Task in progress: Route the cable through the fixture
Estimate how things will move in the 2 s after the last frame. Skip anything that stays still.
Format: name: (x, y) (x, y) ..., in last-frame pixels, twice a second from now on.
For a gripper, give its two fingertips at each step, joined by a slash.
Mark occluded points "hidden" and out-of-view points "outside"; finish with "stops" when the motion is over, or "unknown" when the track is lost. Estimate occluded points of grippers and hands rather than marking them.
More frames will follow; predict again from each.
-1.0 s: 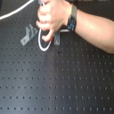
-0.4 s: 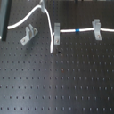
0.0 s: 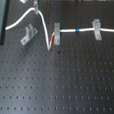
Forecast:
robot gripper: (37, 14)/(37, 12) (31, 18)/(32, 16) (26, 21)/(27, 19) (22, 25)/(23, 23) (23, 28)/(24, 26)

